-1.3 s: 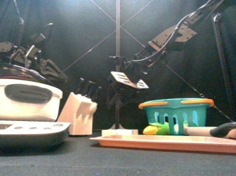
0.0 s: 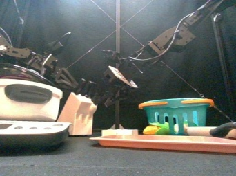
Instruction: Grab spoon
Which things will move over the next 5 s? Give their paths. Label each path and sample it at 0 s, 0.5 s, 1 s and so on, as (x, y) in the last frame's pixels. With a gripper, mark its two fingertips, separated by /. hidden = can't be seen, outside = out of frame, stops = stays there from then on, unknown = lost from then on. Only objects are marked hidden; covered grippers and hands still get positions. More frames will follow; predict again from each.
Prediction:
left gripper: (76, 89)/(78, 86) (76, 89)/(78, 86) (76, 89)/(78, 86) (76, 89)/(78, 86) (75, 89)/(77, 86) (75, 88)/(77, 85) (78, 75)/(80, 71) (77, 78)/(79, 75) (80, 90)/(82, 87) (80, 97)/(83, 94) (79, 99)/(82, 96)
right gripper: (96, 102)/(106, 106) (93, 106)/(102, 108) (91, 111)/(98, 111) (91, 112)/(95, 111) (92, 109)/(96, 108) (92, 107)/(96, 107) (90, 108)/(94, 107) (90, 108)/(93, 108) (89, 109)/(93, 109) (90, 111)/(94, 110) (90, 111)/(94, 111)

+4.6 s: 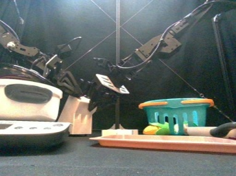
small white spoon: (91, 112) (91, 112) (92, 112) (94, 111) (93, 112) (91, 115) (91, 115) (91, 115) (92, 113) (93, 109) (96, 103)
left gripper: (80, 98)/(83, 96) (79, 99)/(82, 96) (79, 99)/(81, 97) (78, 100)/(81, 97) (82, 94)/(85, 91) (92, 79)/(95, 76) (94, 79)/(96, 76) (92, 84)/(94, 81) (91, 85)/(94, 82) (91, 85)/(94, 83) (92, 87)/(94, 84)
right gripper: (90, 111)/(94, 111) (90, 111)/(94, 111) (91, 110)/(94, 110) (92, 109)/(96, 109) (90, 111)/(94, 111) (89, 115)/(93, 114) (89, 115)/(93, 114) (90, 114)/(93, 113) (90, 112)/(94, 112) (93, 108)/(96, 107) (96, 100)/(100, 100)

